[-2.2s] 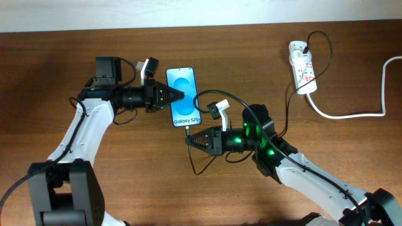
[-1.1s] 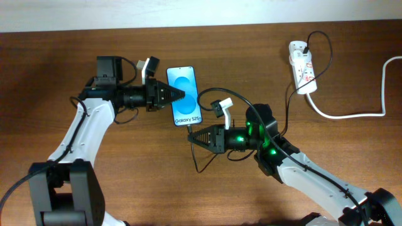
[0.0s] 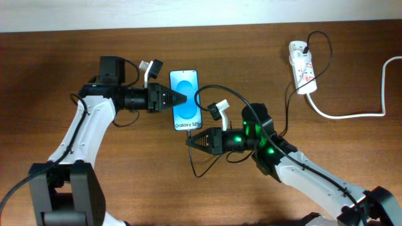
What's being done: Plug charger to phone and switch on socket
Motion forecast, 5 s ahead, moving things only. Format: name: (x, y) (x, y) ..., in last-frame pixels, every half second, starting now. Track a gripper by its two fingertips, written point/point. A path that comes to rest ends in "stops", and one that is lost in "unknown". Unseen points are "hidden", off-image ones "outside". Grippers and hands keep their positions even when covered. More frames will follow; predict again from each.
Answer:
blue-screen smartphone: (186, 100) (185, 97) (185, 99) (186, 99) (187, 97) (188, 94) (187, 95) (189, 98) (193, 104) (201, 104) (204, 109)
robot's left gripper: (187, 101)/(187, 100) (186, 98)/(186, 98) (187, 99)/(187, 99) (188, 100)/(188, 100) (191, 102)/(191, 102) (190, 98)/(190, 98) (193, 96)/(193, 96) (188, 99)/(188, 99) (188, 112)/(189, 111) (210, 101)/(210, 101) (204, 109)/(205, 108)
robot's right gripper: (188, 140)/(188, 140) (187, 136)/(187, 136) (187, 138)/(187, 137) (186, 138)/(186, 138) (187, 140)/(187, 140) (192, 127)/(195, 127) (195, 108)/(203, 108) (215, 106)/(228, 107) (238, 123)/(256, 127) (261, 118)/(292, 121) (269, 129)/(302, 133)

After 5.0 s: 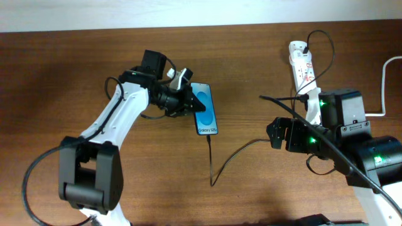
blue-screen smartphone: (204, 109) (189, 101) (190, 104) (190, 107) (190, 109) stops
robot's left gripper: (204, 109)/(205, 108) (189, 101)/(190, 101) (190, 105)/(191, 104) (190, 111)/(193, 110) (186, 113)/(193, 110) (184, 112)/(198, 105) (182, 111)/(200, 103) stops

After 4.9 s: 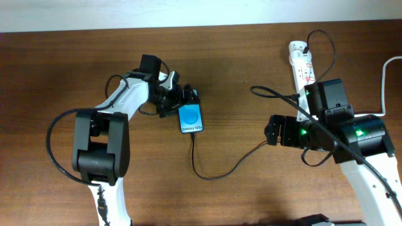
robot's left gripper: (180, 112)/(200, 102) (178, 112)/(198, 103) (167, 117)/(189, 106) (118, 128)/(151, 118) (74, 162)/(116, 150) (66, 185)/(110, 172) (65, 188)/(109, 175) (62, 188)/(106, 175) stops
robot's right gripper: (267, 131)/(300, 136) (267, 131)/(300, 136) (267, 131)/(300, 136) (283, 132)/(290, 133) (298, 113)/(299, 113) (368, 73)/(368, 73) (359, 64)/(359, 64) (338, 67)/(338, 67) (320, 57)/(320, 57) (311, 60)/(311, 60) (308, 63)/(309, 63)

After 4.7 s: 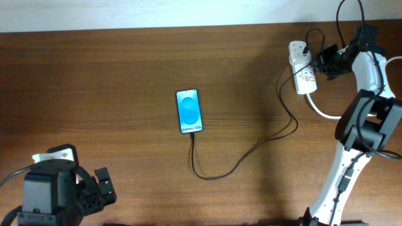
robot's right gripper: (309, 62)/(309, 62) (308, 63)/(308, 63) (307, 64)/(307, 65) (301, 66)/(301, 67) (315, 64)/(315, 64) (310, 61)/(310, 61) (308, 63)/(308, 63) (308, 63)/(308, 64) (307, 65)/(307, 65) (308, 64)/(308, 64) (309, 62)/(309, 62)

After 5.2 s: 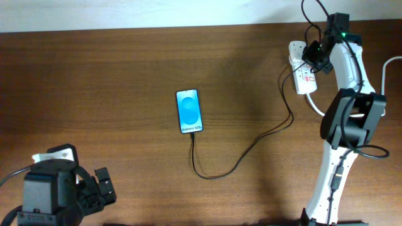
robot's left gripper: (61, 188)/(105, 175) (61, 188)/(105, 175) (61, 188)/(105, 175) (61, 188)/(105, 175) (47, 188)/(94, 174) (33, 220)/(82, 206) stops
robot's right gripper: (309, 62)/(309, 63) (308, 63)/(308, 63) (306, 65)/(306, 66) (315, 76)/(315, 77) (372, 53)/(372, 54) (389, 105)/(400, 112) (387, 135)/outside (385, 157)/outside (335, 195)/(373, 214) (319, 201)/(355, 219) (320, 204)/(355, 222)

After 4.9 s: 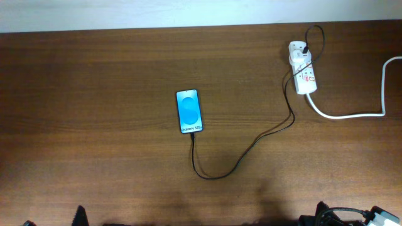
robot's right gripper: (320, 204)/(355, 222) (317, 206)/(352, 224) (304, 205)/(336, 219) (303, 205)/(335, 219) (313, 165)/(348, 165) (287, 138)/(322, 127) (285, 131)/(318, 126) (288, 134)/(318, 136) stops

